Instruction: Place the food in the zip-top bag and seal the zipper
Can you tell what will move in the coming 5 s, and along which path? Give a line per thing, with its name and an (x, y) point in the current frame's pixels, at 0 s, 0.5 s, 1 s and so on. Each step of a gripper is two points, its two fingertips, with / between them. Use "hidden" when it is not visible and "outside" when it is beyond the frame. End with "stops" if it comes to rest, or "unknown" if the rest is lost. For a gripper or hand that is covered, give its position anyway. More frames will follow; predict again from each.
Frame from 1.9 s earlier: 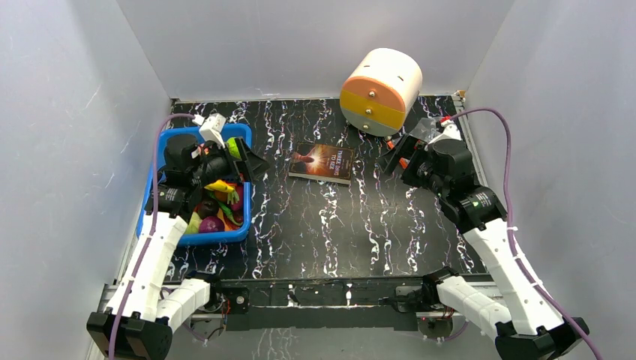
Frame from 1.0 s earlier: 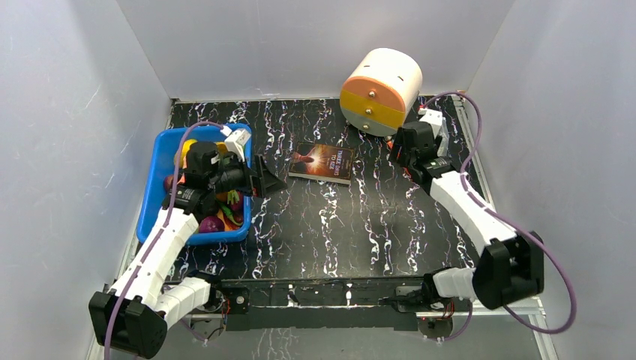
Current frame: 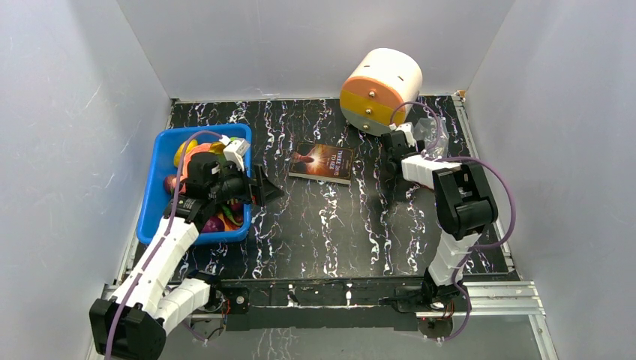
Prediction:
clear zip-top bag with orange zipper: (419, 150) (419, 150) (419, 150) (404, 154) (388, 159) (369, 178) (348, 183) (331, 186) (328, 185) (325, 187) (322, 187)
robot's left gripper: (265, 188)/(284, 193) (264, 187)/(283, 192) (259, 187)/(280, 191) (261, 186)/(282, 188) (280, 180)/(295, 184) (304, 186)/(316, 191) (319, 184)/(329, 188) (325, 183)/(329, 184) stops
robot's right gripper: (406, 168)/(424, 166) (415, 169)/(422, 168) (417, 168)/(417, 168) (411, 160)/(411, 160) (382, 170)/(382, 170) (361, 186)/(361, 186) (341, 187)/(341, 187) (332, 194)/(332, 194) (338, 194)/(346, 195) (337, 192)/(350, 191) (332, 190)/(346, 190)

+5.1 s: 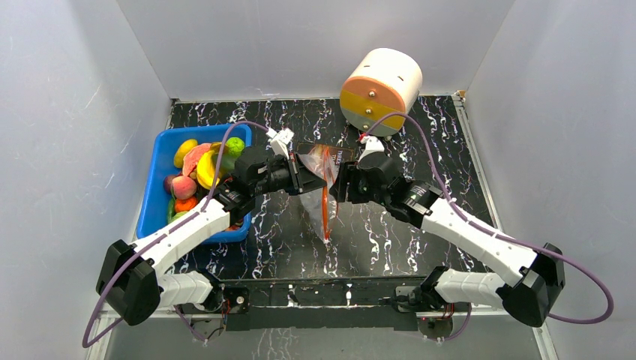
clear zip-top bag with orange zipper: (321, 187) (322, 193) (330, 187) (330, 185) (329, 182) (329, 181) (335, 183) (348, 184) (354, 185) stops
robot's left gripper: (327, 184)/(327, 184) (324, 185)/(324, 185) (309, 180)/(309, 180) (314, 182)/(328, 183) (314, 183)/(329, 184) (304, 183)/(304, 183) (301, 181)/(308, 181) (292, 178)/(315, 179) (256, 179)/(284, 174) (224, 162)/(246, 159) (226, 153)/(246, 163)
robot's right gripper: (332, 190)/(346, 190) (344, 188)/(345, 187) (360, 186)/(360, 186) (347, 184)/(347, 184) (340, 176)/(340, 176) (358, 181)/(358, 181) (355, 183)/(355, 183) (363, 180)/(363, 180) (368, 180)/(368, 180) stops

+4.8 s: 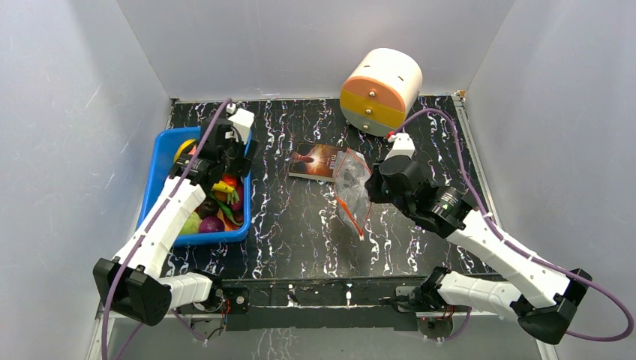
clear zip-top bag with orange zipper: (353, 190) (355, 187) (355, 188) (356, 189) (357, 190) (356, 191) (353, 194) (345, 195) (335, 192) (325, 188) (320, 188)
yellow banana bunch: (216, 172) (216, 172) (216, 170) (217, 167) (218, 165) (219, 160) (221, 153) (236, 156) (267, 172) (299, 188) (313, 195)
robot's left gripper: (225, 154)/(245, 162) (213, 147)/(228, 157) (209, 140)/(223, 149) (207, 137)/(220, 143) (211, 140)/(220, 145) (213, 140)/(216, 141) (204, 130)/(206, 131) (219, 130)/(222, 130) (258, 140)/(260, 141) (296, 162)/(297, 164) (309, 161)/(310, 163)
robot's right gripper: (367, 184)/(367, 184) (369, 180)/(369, 180) (370, 181)/(370, 181) (368, 181)/(368, 181) (369, 182)/(369, 182) (368, 184)/(368, 184) (366, 188)/(366, 188) (357, 187)/(357, 187) (344, 182)/(344, 182) (332, 179)/(332, 179) (321, 184)/(321, 184)

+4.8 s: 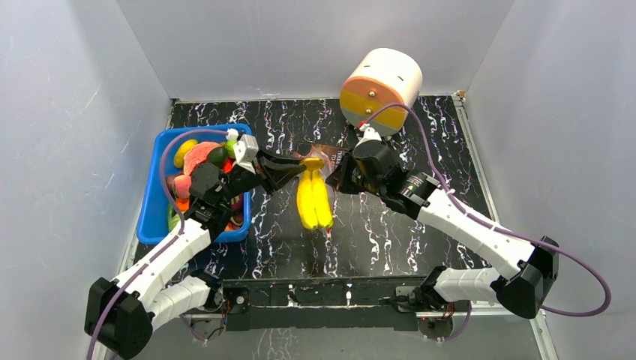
clear zip-top bag with orange zipper: (319, 187) (322, 189) (325, 191) (330, 189) (327, 190) (323, 197) (314, 217) (314, 219) (332, 201) (331, 197) (319, 183)
yellow banana bunch: (314, 196) (311, 194) (308, 193) (301, 195) (299, 210) (300, 217) (302, 205) (297, 197) (295, 202) (287, 191) (279, 185)
robot's left gripper: (305, 163)/(306, 165) (308, 160)/(309, 163) (303, 160)/(304, 163) (295, 166)/(297, 168) (299, 178)/(300, 181) (297, 180)/(298, 182) (294, 165)/(295, 168) (288, 167)/(289, 169) (286, 169)/(288, 171) (276, 159)/(278, 160) (265, 153)/(266, 154)
robot's right gripper: (327, 180)/(327, 180) (321, 185)/(321, 185) (319, 186)/(319, 186) (318, 185)/(318, 185) (322, 183)/(322, 183) (316, 192)/(316, 192) (309, 206)/(309, 206) (310, 204)/(310, 204) (308, 197)/(308, 197) (304, 186)/(304, 186) (291, 177)/(291, 177)

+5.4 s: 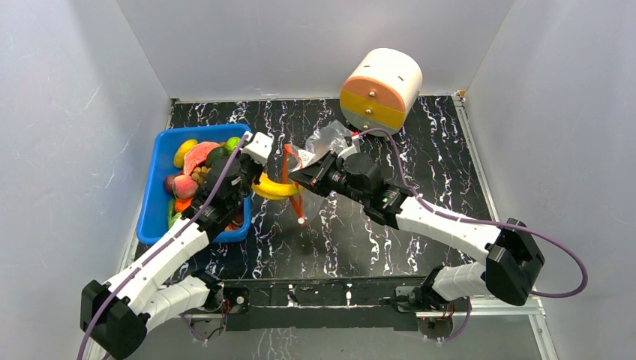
clear zip-top bag with orange zipper: (317, 169) (313, 189) (303, 190) (301, 188) (317, 201) (333, 205) (339, 209) (337, 207) (338, 206) (340, 204) (335, 203)
yellow banana bunch: (271, 179) (278, 179) (280, 179) (283, 180) (298, 194) (312, 193) stops
robot's left gripper: (260, 152)/(262, 153) (262, 152)/(263, 152) (263, 156)/(265, 156) (256, 158)/(261, 158) (264, 162)/(278, 165) (271, 186)/(282, 188) (293, 205)/(301, 205) (298, 208)/(298, 208) (291, 207)/(294, 207) (297, 211)/(303, 209) (302, 212)/(302, 212)
robot's right gripper: (290, 175)/(290, 175) (282, 185)/(282, 185) (267, 177)/(267, 177) (266, 169)/(266, 169) (289, 174)/(289, 174) (316, 177)/(316, 177) (319, 181)/(319, 181) (315, 182)/(315, 182) stops

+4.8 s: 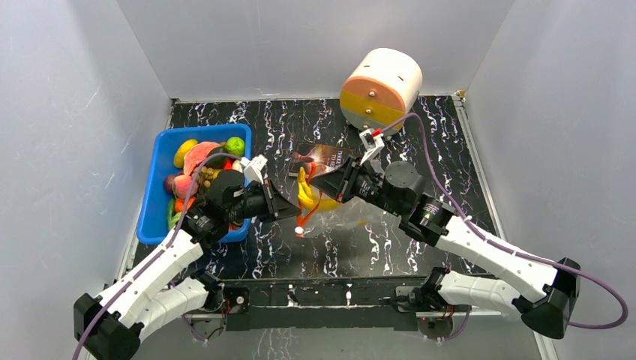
clear zip-top bag with orange zipper: (340, 203) (329, 204) (318, 204) (313, 209) (317, 220) (321, 230) (317, 234) (317, 234) (321, 229) (327, 222) (333, 214)
yellow banana bunch: (317, 194) (314, 194) (311, 193) (311, 197) (316, 205) (320, 214) (317, 216) (317, 216) (318, 218) (322, 220) (327, 222)
robot's left gripper: (301, 211)/(301, 211) (298, 190)/(298, 190) (294, 198)/(294, 198) (291, 209)/(291, 209) (288, 213)/(297, 219) (297, 211)/(308, 218) (310, 223)/(323, 230) (316, 221)/(330, 229) (315, 229)/(315, 229) (315, 219)/(315, 219) (322, 203)/(322, 203)
robot's right gripper: (311, 180)/(311, 180) (317, 187)/(317, 187) (330, 188)/(330, 188) (332, 197)/(332, 197) (336, 210)/(336, 210) (334, 212)/(334, 212) (328, 215)/(328, 215) (328, 215)/(328, 215) (334, 212)/(334, 212) (339, 203)/(339, 203) (363, 192)/(363, 192)

